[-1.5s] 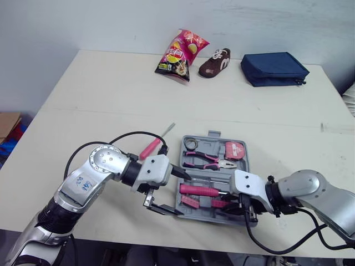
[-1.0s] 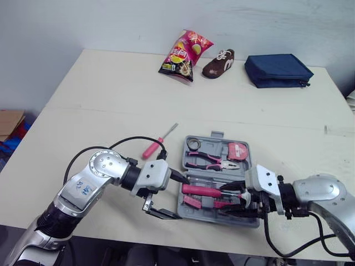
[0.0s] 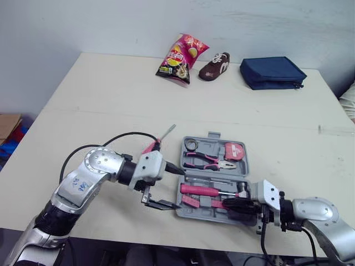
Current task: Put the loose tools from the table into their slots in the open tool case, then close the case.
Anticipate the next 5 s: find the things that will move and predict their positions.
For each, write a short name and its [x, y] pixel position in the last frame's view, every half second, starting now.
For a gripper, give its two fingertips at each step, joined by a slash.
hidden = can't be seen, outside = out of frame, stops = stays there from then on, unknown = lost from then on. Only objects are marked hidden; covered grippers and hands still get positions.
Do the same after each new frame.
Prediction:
pink-handled screwdriver: [156, 142] [156, 142] [156, 142] [156, 142] [181, 169] [201, 195] [209, 212] [212, 214] stops
left gripper: [185, 173]/[181, 208] [168, 160]/[171, 187] [150, 147]/[162, 166] [143, 144]/[158, 157] [167, 166]/[171, 179] [185, 189]/[184, 200] [193, 203]/[191, 218] [197, 205]/[196, 222] [208, 208]/[207, 212] [204, 213]/[204, 217] [168, 187]/[168, 190]
right gripper: [222, 201]/[222, 204] [234, 186]/[231, 199] [246, 170]/[240, 195] [230, 162]/[223, 194] [242, 173]/[237, 206] [250, 184]/[247, 218] [252, 191]/[250, 224] [254, 194]/[251, 227] [256, 200]/[253, 235] [256, 198]/[251, 232] [293, 190]/[278, 213]

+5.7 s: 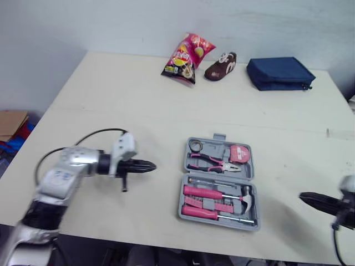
pink-handled screwdriver: [213, 214] [215, 214] [216, 215] [214, 217] [216, 219] [216, 218] [219, 216] [220, 206] [213, 193] [206, 188] hidden
grey plastic tool case: [219, 182] [221, 183] [222, 184] [220, 186] [224, 187] [223, 185] [226, 183] [226, 173] [224, 165] [220, 167] [218, 177]
left gripper: [156, 165]/[156, 167] [186, 172]/[186, 175] [191, 171]/[190, 174] [171, 172]/[171, 175] [188, 157]/[187, 159] [193, 158]/[192, 160] [192, 156]/[191, 158] [192, 149]/[191, 151] [189, 141]/[189, 144] [184, 142]/[185, 145] [140, 132]/[151, 150]
right gripper: [300, 194]/[299, 197] [255, 180]/[255, 182] [252, 181]/[252, 183] [268, 181]/[268, 183] [254, 162]/[254, 164] [250, 167]/[250, 169] [256, 165]/[256, 168] [258, 157]/[257, 159] [260, 151]/[257, 153] [261, 160]/[250, 168] [271, 196]/[260, 226]

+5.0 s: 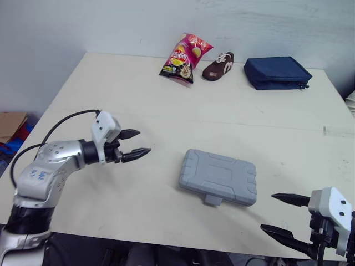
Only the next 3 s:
grey plastic tool case: [218, 177] [219, 177] [225, 174] [226, 173] [225, 173] [219, 172] [215, 170]
left gripper: [140, 132]/[151, 150] [190, 142]/[190, 144] [191, 149]/[191, 151] [210, 156]/[209, 158] [221, 164]/[221, 166] [213, 167]/[213, 170] [201, 168]/[200, 171]
right gripper: [271, 196]/[260, 226] [239, 206]/[238, 208] [250, 195]/[249, 198] [239, 198]/[238, 201] [230, 196]/[229, 198] [230, 192]/[229, 195] [235, 191]/[234, 193]

